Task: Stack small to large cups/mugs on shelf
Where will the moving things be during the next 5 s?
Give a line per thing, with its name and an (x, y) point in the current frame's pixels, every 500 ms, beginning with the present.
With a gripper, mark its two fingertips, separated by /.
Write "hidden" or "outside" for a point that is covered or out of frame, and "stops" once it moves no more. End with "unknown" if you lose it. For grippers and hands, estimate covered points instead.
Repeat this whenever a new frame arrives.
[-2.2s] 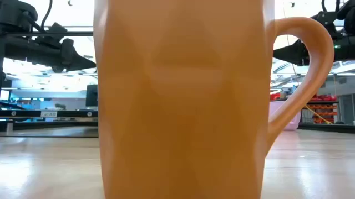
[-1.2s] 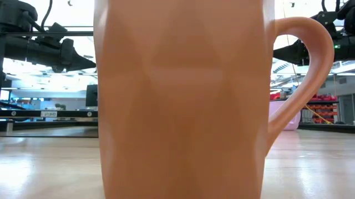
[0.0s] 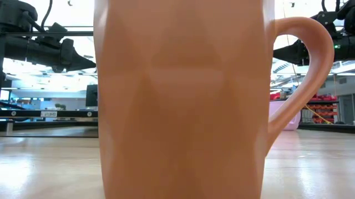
robot's left gripper: (95, 65)/(96, 65) (95, 65)/(96, 65) (95, 65)/(96, 65) (95, 66)/(96, 65) (95, 65)/(96, 65) (95, 65)/(96, 65) (95, 66)/(96, 65) (96, 63)/(96, 62) (97, 37)/(97, 37) (88, 9)/(88, 9) (85, 3)/(84, 1)
robot's right gripper: (268, 55)/(268, 55) (268, 55)/(268, 55) (268, 55)/(268, 55) (268, 55)/(268, 55) (268, 55)/(268, 55) (268, 55)/(268, 55) (268, 55)/(268, 55) (269, 45)/(269, 46) (271, 33)/(271, 34) outside outside

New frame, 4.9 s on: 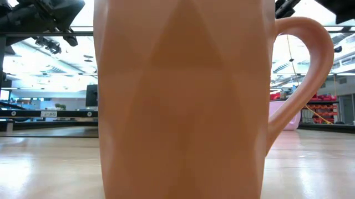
robot's left gripper: (85, 3)/(84, 1) (83, 1)/(83, 0) outside outside outside (84, 7)/(84, 7) (86, 11)/(86, 11) (87, 13)/(86, 12) (87, 15)/(86, 14) (87, 16)/(86, 15) (87, 18)/(87, 17)
robot's right gripper: outside outside (309, 47)/(309, 47) (293, 94)/(293, 94) (298, 40)/(298, 40) outside outside/(221, 4) (221, 27)/(217, 38) (237, 3)/(230, 19) (230, 7)/(223, 22) (252, 1)/(243, 19)

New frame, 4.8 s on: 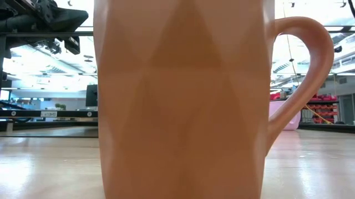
orange faceted mug: (191, 97) (191, 97) (197, 97) (221, 97) (231, 96) (261, 91) (251, 90) (206, 87) (187, 90) (181, 91) (177, 99)
robot's right gripper: (231, 12)/(224, 27) (226, 13)/(220, 28) (221, 19)/(216, 34) (226, 38)/(221, 52) (231, 48)/(225, 61) (236, 58)/(233, 64) (226, 61)/(225, 62) (189, 58)/(189, 58) (189, 78)/(190, 78) (184, 82)/(184, 82) (181, 89)/(181, 89)

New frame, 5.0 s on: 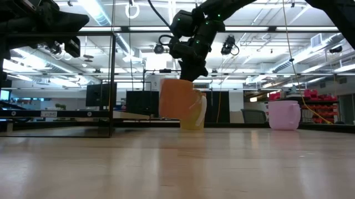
orange faceted mug: (177, 99) (177, 102) (175, 107) (171, 112) (169, 111) stops
robot's left gripper: (88, 20)/(87, 20) (88, 20)/(87, 19) (88, 20)/(87, 19) (89, 20)/(88, 20) (89, 21)/(89, 20) (89, 21)/(89, 20) (89, 21)/(89, 20) (89, 19)/(88, 17) (88, 6)/(87, 5) (91, 10)/(91, 9) (93, 15)/(93, 14)
robot's right gripper: (181, 89)/(181, 89) (182, 92)/(182, 92) (178, 99)/(179, 99) (175, 101)/(175, 101) (173, 100)/(173, 100) (172, 100)/(173, 100) (171, 99)/(173, 100) (177, 77)/(179, 78) (188, 26)/(190, 29) (196, 59)/(198, 61) (200, 93)/(203, 94)

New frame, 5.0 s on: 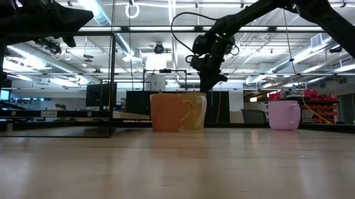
yellow mug with white handle: (192, 111) (193, 111) (194, 111) (195, 111) (192, 111) (185, 108) (182, 106) (178, 108) (175, 109) stops
robot's right gripper: (200, 93)/(203, 94) (199, 94)/(201, 95) (199, 94)/(202, 95) (199, 100)/(201, 100) (195, 98)/(196, 98) (186, 94)/(186, 94) (182, 92)/(182, 92) (178, 96)/(178, 96) (173, 99)/(173, 99) (172, 96)/(173, 96) (169, 94)/(170, 95)

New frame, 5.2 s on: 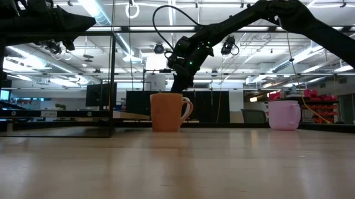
pink mug: (285, 116) (285, 116) (285, 116) (285, 116) (285, 116) (285, 116) (285, 116) (272, 105) (251, 90) (214, 91) (185, 102)
robot's right gripper: (169, 94)/(170, 95) (174, 87)/(175, 88) (214, 45)/(216, 47) (258, 41)/(261, 42) (273, 88)/(277, 88) (270, 99)/(274, 99) (270, 108)/(273, 107) (269, 105)/(269, 105) (249, 73)/(249, 73) (218, 76)/(218, 76) (190, 89)/(190, 89)

